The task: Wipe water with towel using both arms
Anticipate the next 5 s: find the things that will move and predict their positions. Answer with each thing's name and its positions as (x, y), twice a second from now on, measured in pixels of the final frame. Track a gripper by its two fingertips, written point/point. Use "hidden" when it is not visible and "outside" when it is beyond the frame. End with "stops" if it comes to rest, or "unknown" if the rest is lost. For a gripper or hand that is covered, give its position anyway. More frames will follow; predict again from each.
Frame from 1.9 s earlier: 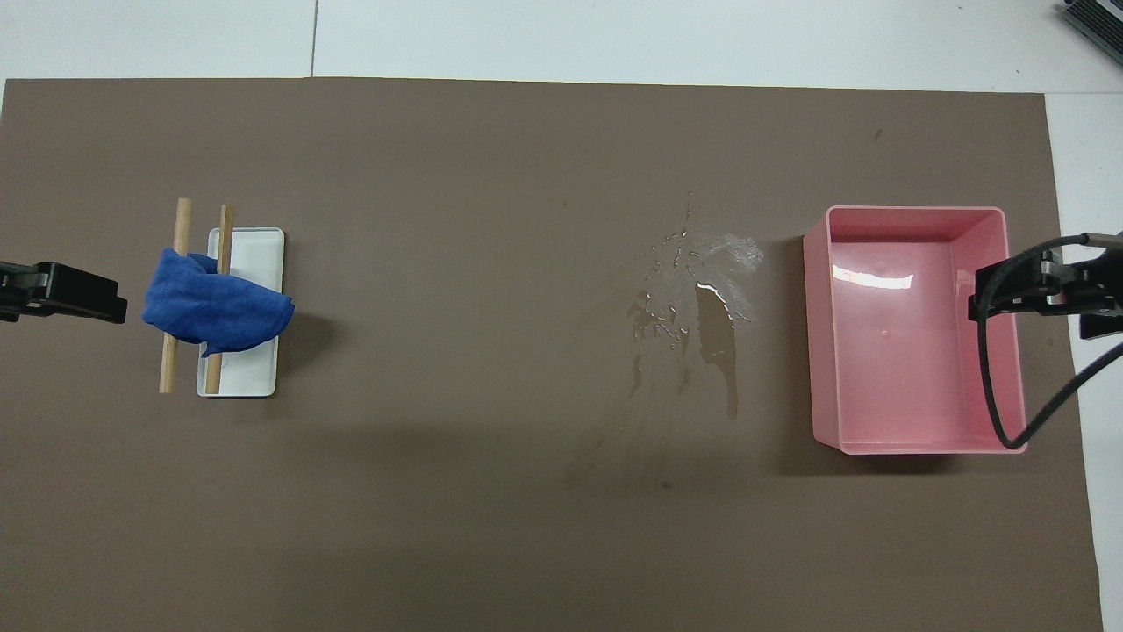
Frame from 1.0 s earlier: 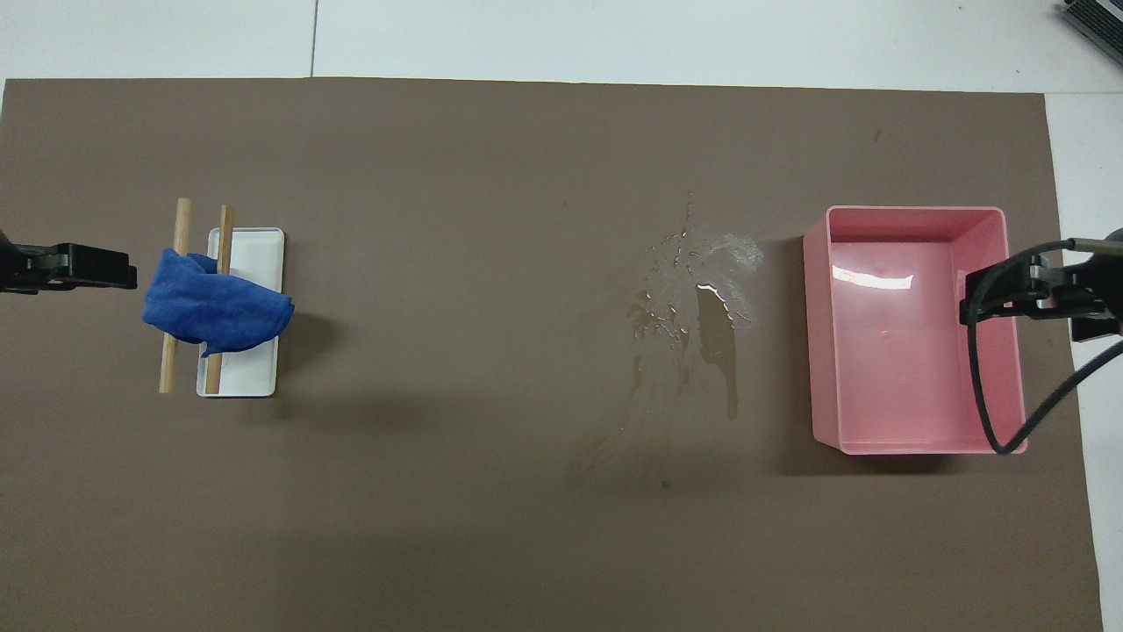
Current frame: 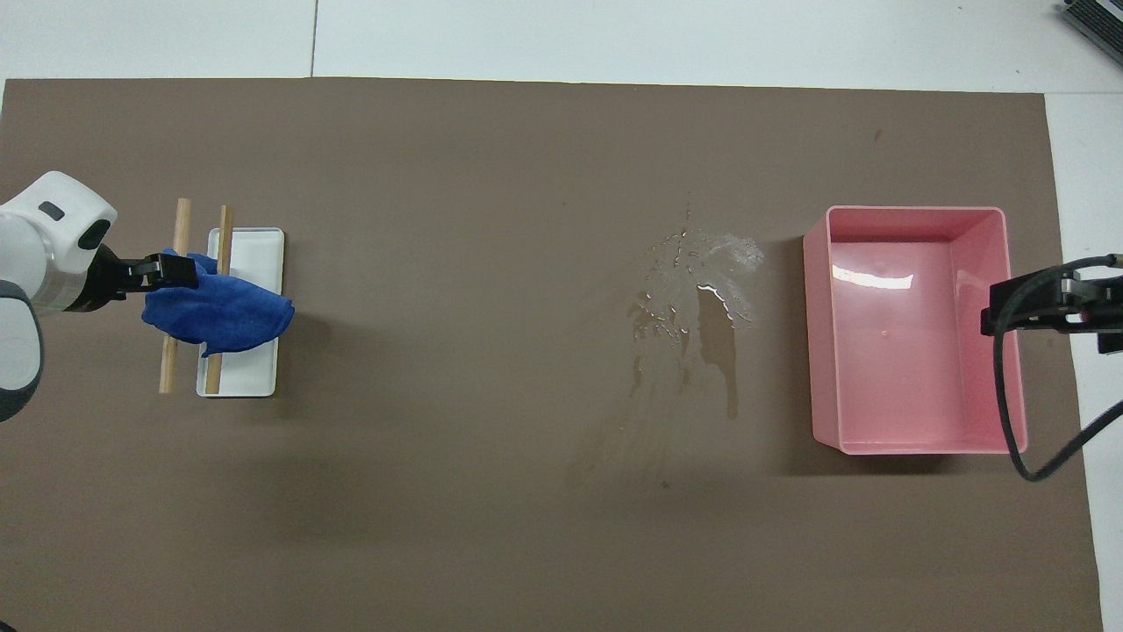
blue towel: (214, 305) (216, 307) (207, 304) (212, 295) (316, 305) (425, 298) (504, 272) (516, 269) (511, 290) (501, 311) (497, 330)
robot's left gripper: (191, 277)/(122, 289) (189, 284)/(157, 291) (169, 284)/(154, 287) (176, 264)/(166, 269) (255, 272)/(249, 284) (365, 276)/(360, 290) (466, 243)/(464, 258) (465, 240)/(464, 256) (463, 268)/(461, 284) (452, 278)/(449, 295) (451, 300)/(447, 317)
robot's right gripper: (1100, 341)/(990, 324) (1079, 322)/(974, 305) (1065, 320)/(961, 305) (1066, 324)/(961, 309) (1036, 327)/(936, 311) (927, 345)/(834, 337) (750, 372)/(660, 373) (647, 387)/(555, 372) (588, 351)/(505, 305) (554, 316)/(484, 258) (540, 354)/(494, 263)

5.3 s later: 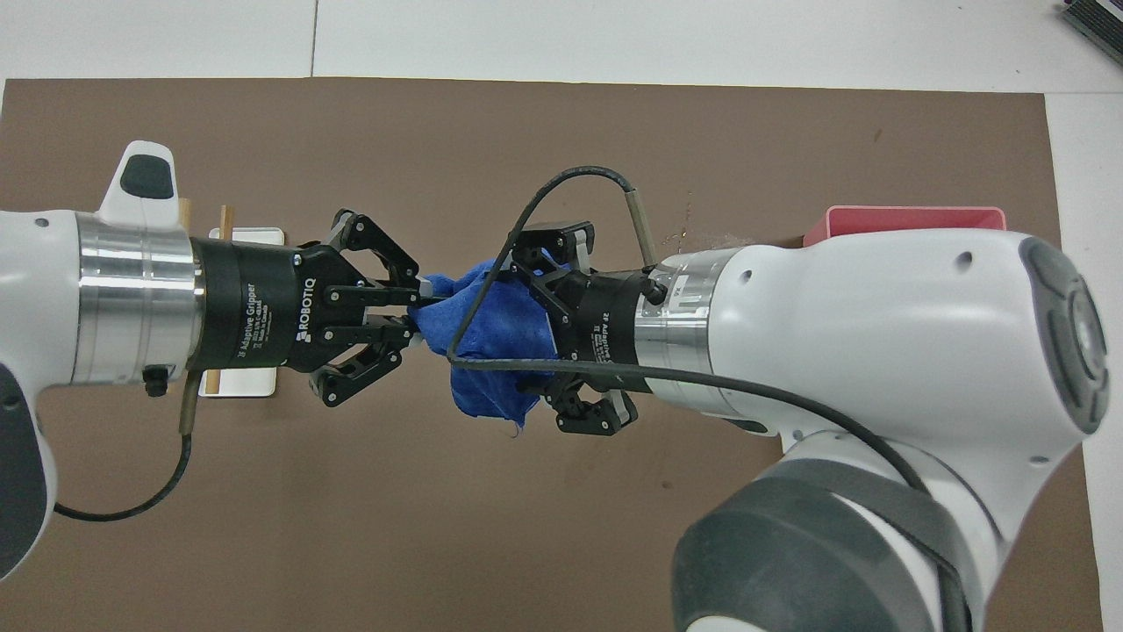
blue towel: (493, 337) (486, 342) (476, 346) (467, 348) (462, 349) (495, 364) (634, 429) (707, 412) (748, 398) (740, 397) (735, 387)
robot's left gripper: (453, 300)/(450, 318) (454, 300)/(450, 318) (455, 302)/(451, 319) (453, 299)/(448, 322) (420, 250)/(398, 348) (309, 211)/(272, 299) (224, 238)/(147, 277) (192, 291)/(102, 291) (185, 285)/(94, 279) (169, 290)/(76, 285) (155, 302)/(59, 297)
robot's right gripper: (524, 378)/(496, 277) (504, 388)/(488, 287) (485, 351)/(480, 312) (478, 345)/(475, 323) (479, 347)/(476, 327) (532, 380)/(527, 363) (644, 434)/(633, 424) (730, 402)/(718, 395) (750, 398)/(739, 392) (752, 403)/(741, 397) (738, 383)/(728, 377)

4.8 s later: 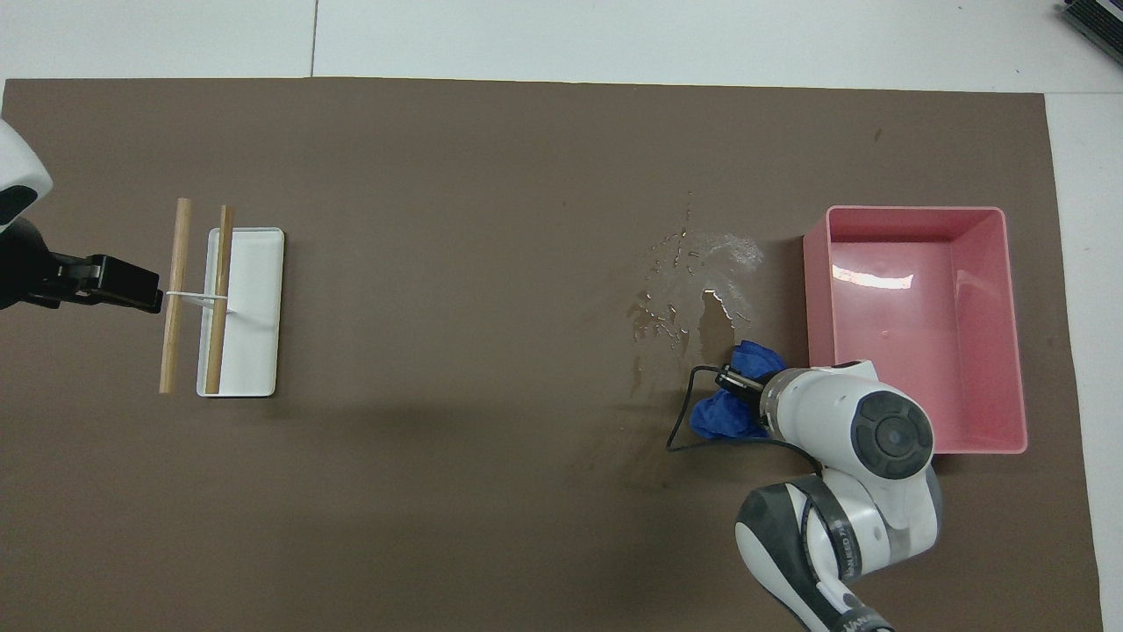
blue towel: (737, 391) (733, 376) (731, 357) (720, 325) (702, 282) (688, 270) (693, 276) (759, 306) (891, 327) (921, 324) (892, 328)
robot's right gripper: (742, 391)/(732, 385) (734, 365)/(724, 359) (726, 325)/(716, 319) (712, 288)/(703, 282) (694, 259)/(685, 253) (675, 252)/(666, 246) (690, 256)/(679, 250) (763, 301)/(750, 295) (894, 322)/(880, 318) (914, 315)/(902, 313) (933, 313)/(882, 304)

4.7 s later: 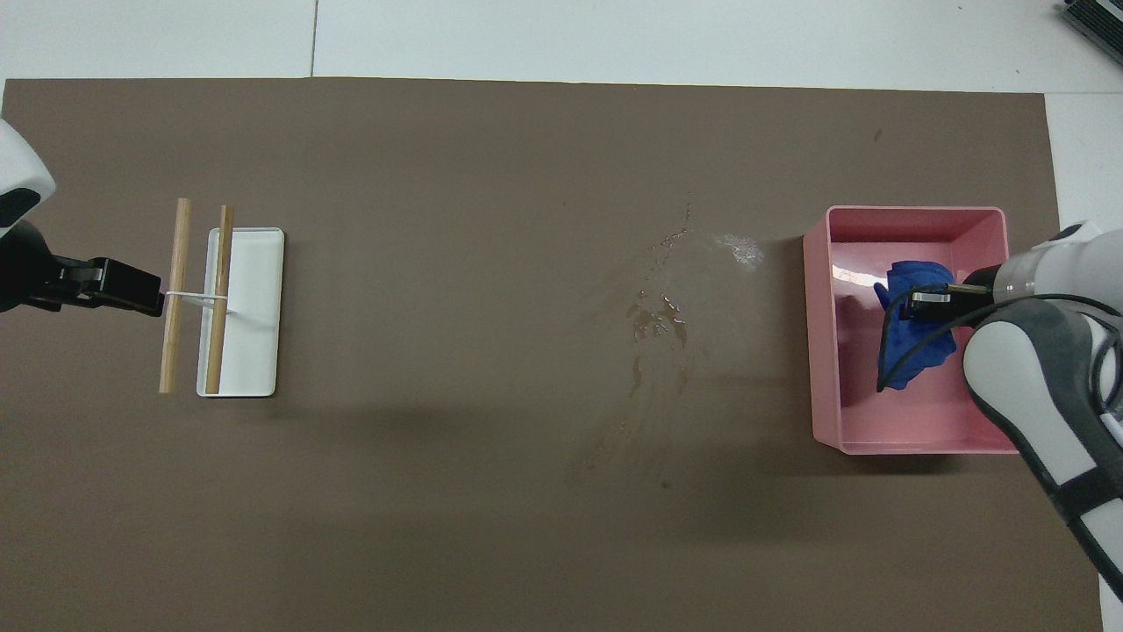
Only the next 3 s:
blue towel: (916, 323) (876, 332) stops
robot's right gripper: (907, 317)/(883, 313) (957, 314)/(892, 304) (1037, 321)/(950, 302) (1059, 301)/(961, 274) (1071, 307)/(972, 284) (1085, 319)/(984, 301) (1096, 328)/(996, 315)

